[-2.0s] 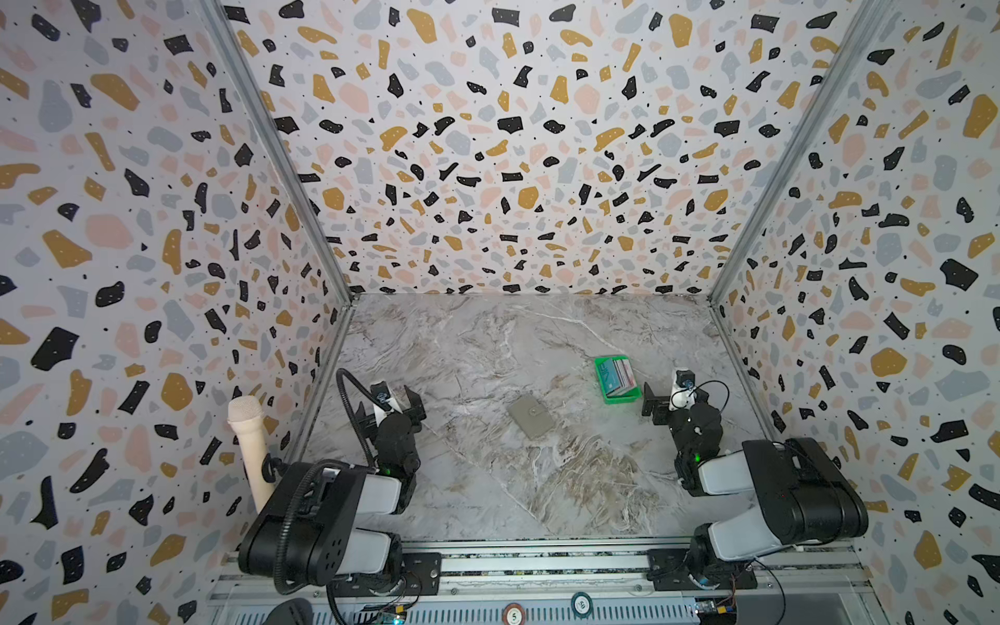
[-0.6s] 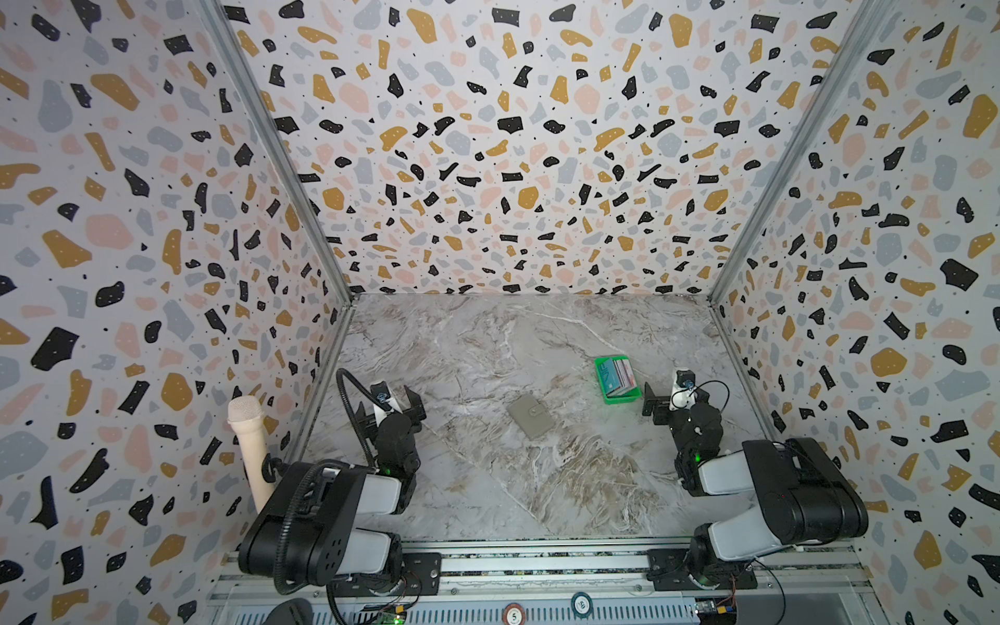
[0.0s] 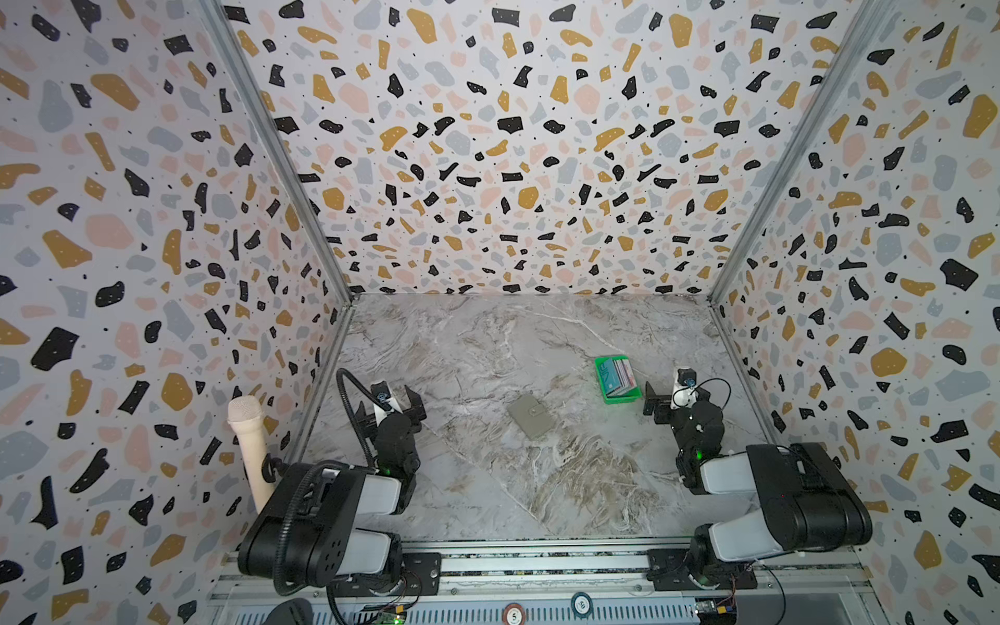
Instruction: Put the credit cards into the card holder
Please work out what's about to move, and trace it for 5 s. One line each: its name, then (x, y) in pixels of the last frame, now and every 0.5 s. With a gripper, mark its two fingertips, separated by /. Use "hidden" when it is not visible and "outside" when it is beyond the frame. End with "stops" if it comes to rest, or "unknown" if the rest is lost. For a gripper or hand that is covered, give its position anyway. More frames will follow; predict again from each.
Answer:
robot's left gripper: (362, 403)/(403, 389) (352, 394)/(395, 376) (341, 394)/(365, 363) (388, 363)/(407, 340) (459, 379)/(479, 371) (478, 423)/(495, 416) (482, 430)/(498, 424) (488, 438)/(505, 431) (499, 423)/(507, 420) (506, 422)/(506, 422) (513, 421)/(514, 421)
robot's right gripper: (648, 383)/(687, 382) (655, 363)/(695, 370) (682, 362)/(710, 384) (664, 347)/(685, 363) (565, 386)/(582, 382) (540, 411)/(554, 407) (533, 423)/(545, 418) (538, 426)/(538, 426) (526, 410)/(543, 406) (525, 403)/(543, 404) (524, 408)/(528, 408)

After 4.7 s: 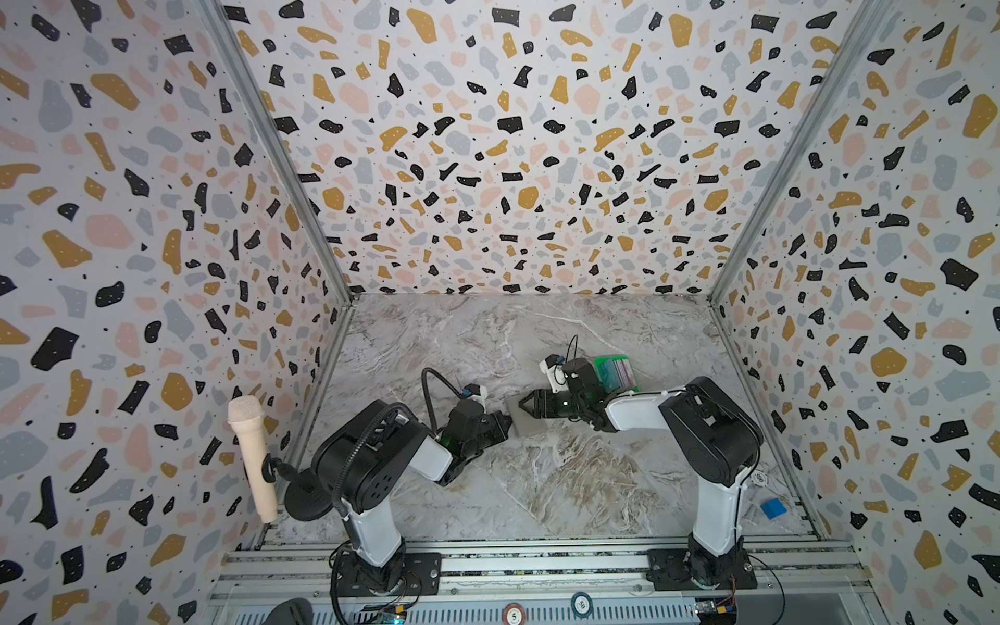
grey card holder: (523, 416) (526, 419) (528, 422) (530, 425) (533, 425) (531, 427) (524, 428) (518, 419) (511, 405) (502, 403) (498, 402)
robot's right gripper: (519, 405)/(535, 405) (530, 410)/(531, 410) (536, 414)/(545, 414) (540, 429)/(552, 429) (537, 435)/(547, 436) (541, 433)/(546, 434) (535, 438)/(539, 439) (535, 421)/(544, 419) (525, 412)/(540, 406) (502, 406)/(518, 399) (500, 405)/(513, 400)

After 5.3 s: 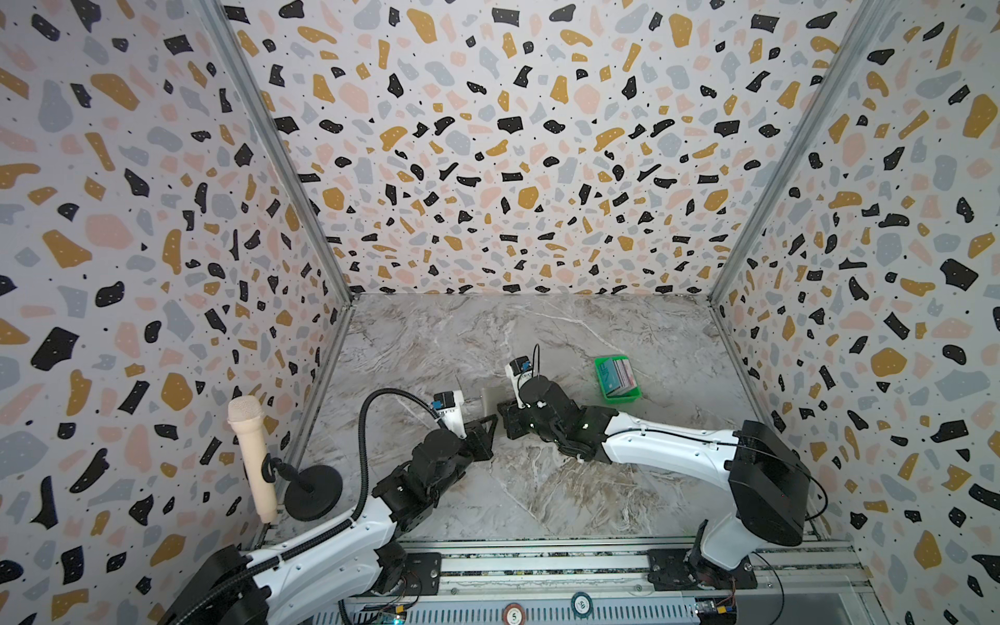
grey card holder: (495, 405) (501, 406) (506, 406) (508, 402) (518, 412) (527, 449) (521, 453) (519, 453) (523, 457) stops
robot's left gripper: (493, 418)/(496, 417) (495, 416)/(498, 416) (502, 415)/(505, 415) (503, 411)/(505, 411) (510, 422)/(513, 422) (512, 455)/(522, 453) (509, 446)/(523, 445) (500, 445)/(511, 445) (497, 461)/(505, 461) stops
robot's right gripper: (500, 405)/(506, 404) (525, 407)/(526, 407) (535, 394)/(552, 385) (531, 411)/(543, 407) (537, 413)/(537, 413) (552, 448)/(553, 447) (537, 445)/(538, 444) (538, 443)/(539, 442) (572, 451)/(573, 451) (563, 440)/(577, 436) (524, 462)/(532, 457)

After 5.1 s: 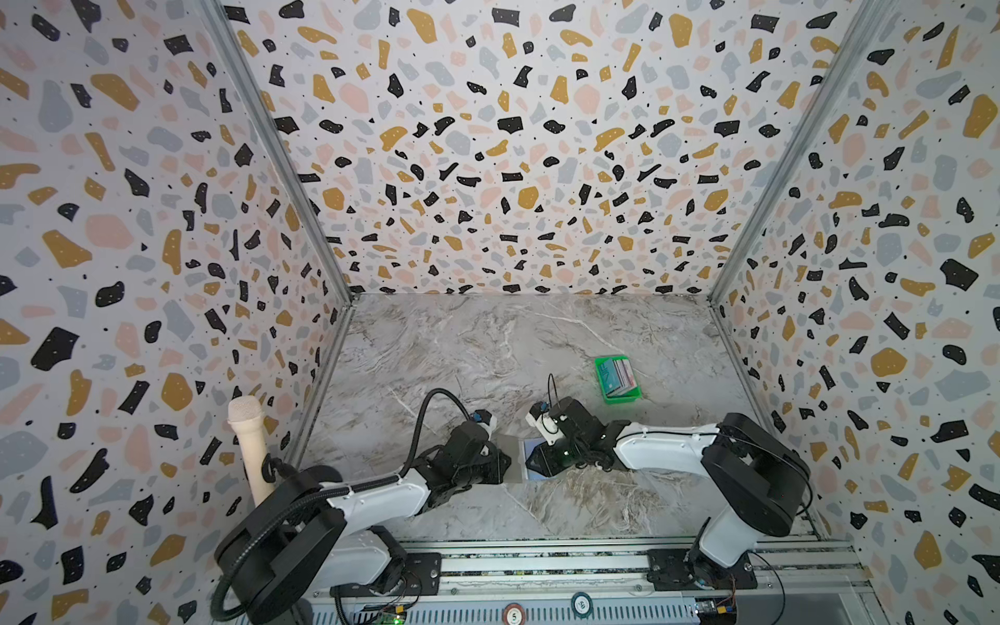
robot's left gripper: (504, 462)/(510, 462) (518, 445)/(518, 445) (522, 429)/(523, 429) (495, 442)/(495, 442) (491, 450)/(491, 450) (490, 454)/(490, 454) (501, 422)/(507, 422) (510, 466)/(511, 466) stops
robot's right gripper: (526, 466)/(534, 462) (528, 462)/(535, 459) (530, 463)/(537, 459) (533, 462)/(544, 457) (540, 446)/(554, 442) (553, 447)/(553, 446) (556, 451)/(556, 451) (562, 457)/(563, 457) (560, 454)/(575, 451) (533, 454)/(548, 448) (540, 459)/(555, 454)

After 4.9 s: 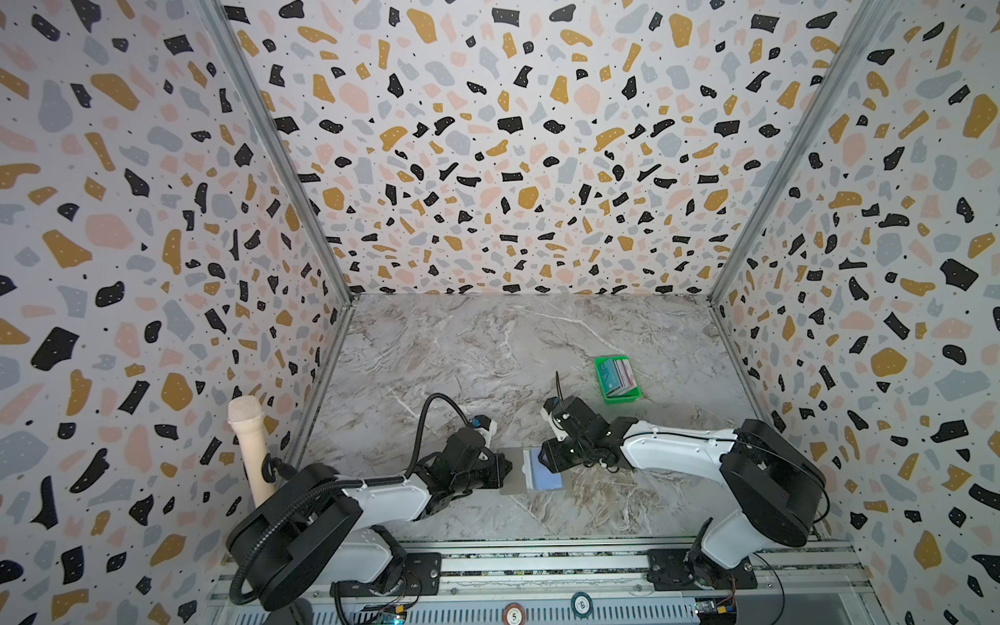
robot's left gripper: (510, 467)/(511, 467) (511, 467)/(511, 467) (515, 466)/(516, 466) (515, 465)/(518, 465) (523, 462)/(526, 462) (529, 460)/(530, 460) (529, 460)/(530, 460) (529, 462)/(529, 462) (530, 463)/(530, 463) (529, 465)/(530, 465) (512, 467)/(512, 467)
robot's right gripper: (540, 460)/(554, 454) (540, 459)/(555, 453) (525, 467)/(539, 462) (525, 469)/(537, 465) (525, 470)/(536, 466) (528, 467)/(540, 463) (537, 470)/(550, 467) (541, 464)/(552, 465) (539, 467)/(546, 468) (542, 468)/(543, 468) (550, 464)/(550, 464)

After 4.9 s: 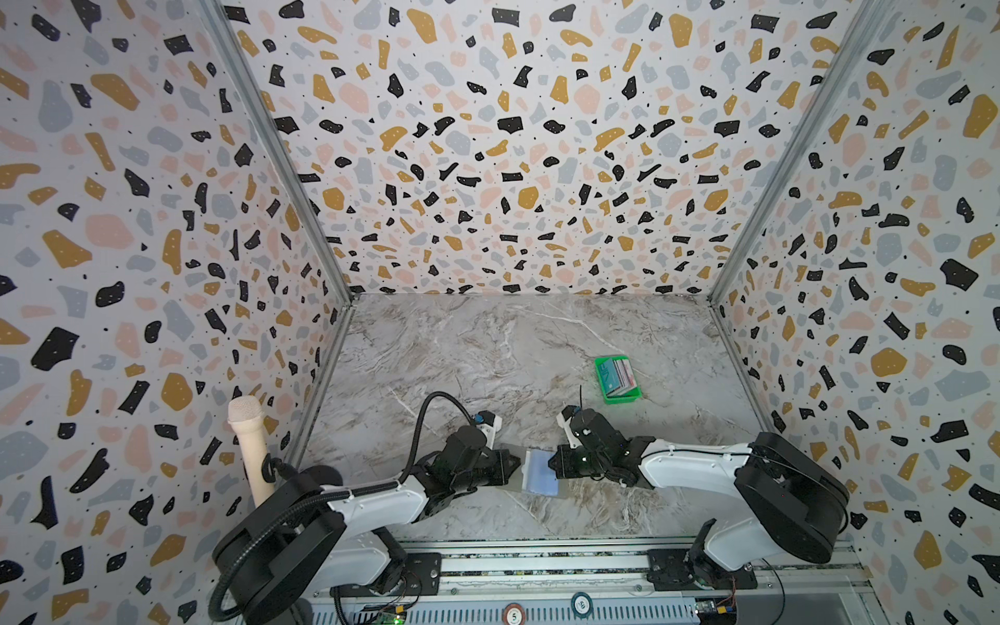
robot's left gripper: (518, 462)/(519, 462) (507, 474)/(507, 474) (499, 456)/(504, 455) (512, 458)/(513, 457) (516, 469)/(516, 469) (516, 448)/(521, 448) (510, 450)/(518, 449) (510, 453)/(518, 453) stops
robot's right gripper: (549, 464)/(549, 464) (537, 458)/(537, 458) (511, 460)/(519, 458) (521, 455)/(534, 450) (542, 463)/(553, 460) (568, 398)/(592, 396) (612, 369)/(644, 370) (604, 372)/(636, 369) (610, 380)/(639, 376) (623, 377)/(654, 373) (624, 374)/(659, 372)

